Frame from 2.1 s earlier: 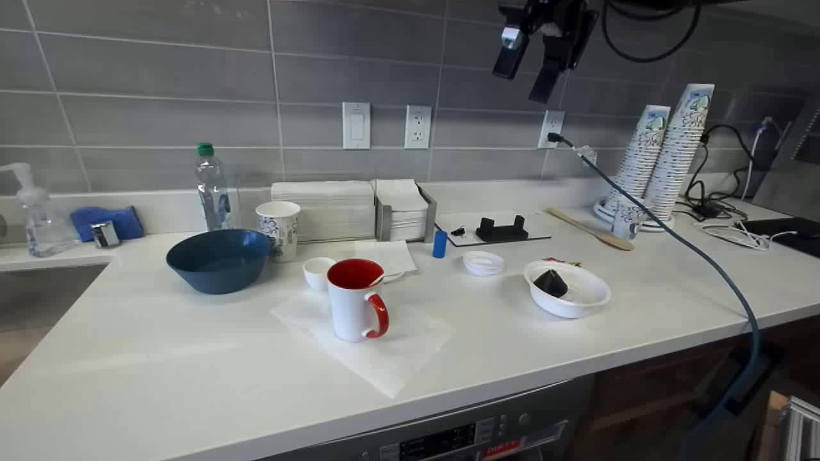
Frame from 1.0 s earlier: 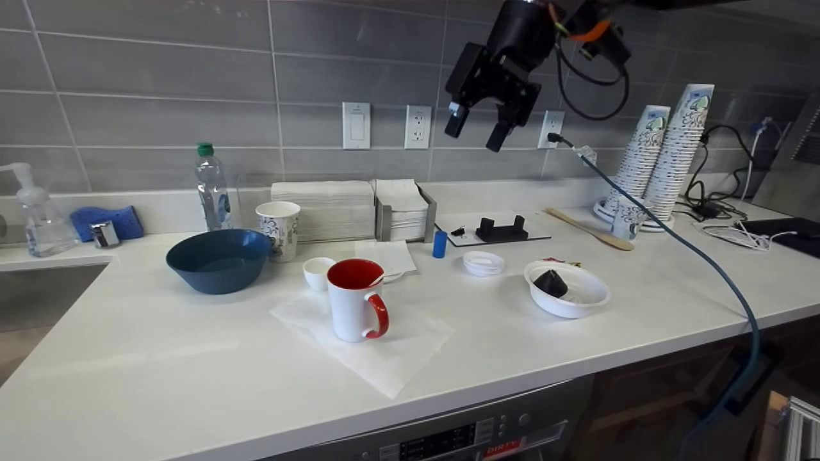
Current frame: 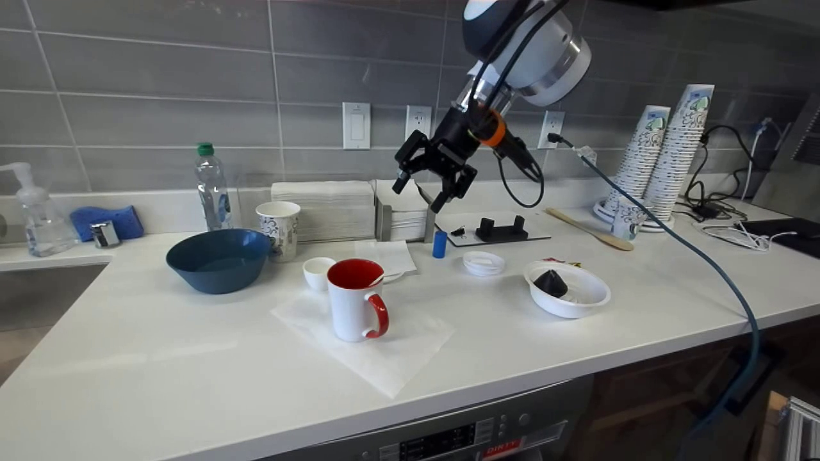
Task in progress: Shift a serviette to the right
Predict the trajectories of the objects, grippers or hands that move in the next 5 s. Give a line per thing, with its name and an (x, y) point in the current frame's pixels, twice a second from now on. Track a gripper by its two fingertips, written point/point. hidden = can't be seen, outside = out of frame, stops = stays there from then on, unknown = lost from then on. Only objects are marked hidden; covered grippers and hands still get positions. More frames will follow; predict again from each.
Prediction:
gripper: (433, 211)/(398, 194) (424, 216)/(389, 198) (419, 222)/(384, 205) (410, 251)/(376, 237) (409, 258)/(378, 245) (414, 257)/(380, 246) (407, 262)/(383, 255) (395, 257)/(390, 255) (392, 249)/(390, 248) (393, 250)/(391, 250) (399, 258)/(397, 257)

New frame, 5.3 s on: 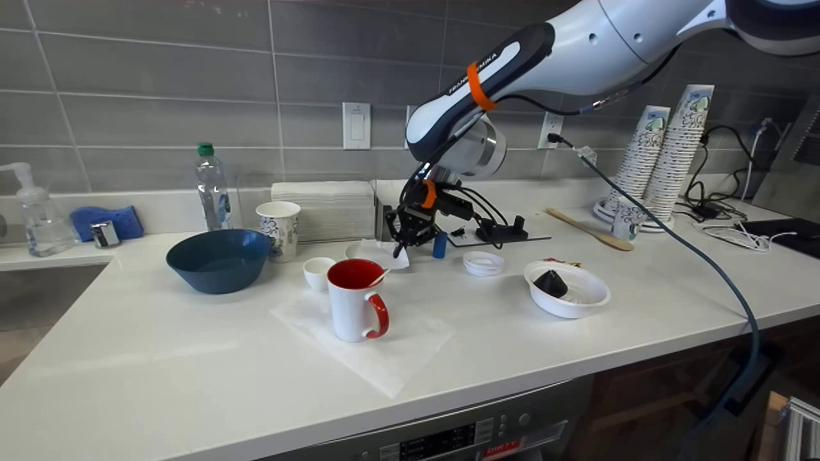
white serviette: (383, 255) (383, 256) (382, 257) (382, 257) (388, 256) (419, 232) (491, 213) (546, 222) (569, 243) (571, 257) (570, 261)
gripper: (399, 258)/(397, 257) (402, 260)/(395, 258) (405, 262)/(392, 258) (399, 256)/(397, 256) (398, 252)/(398, 252) (423, 216)/(422, 216) (504, 198)/(503, 198) (558, 190)/(558, 190) (576, 226)/(576, 226) (593, 227)/(581, 234) (544, 216)/(514, 230)

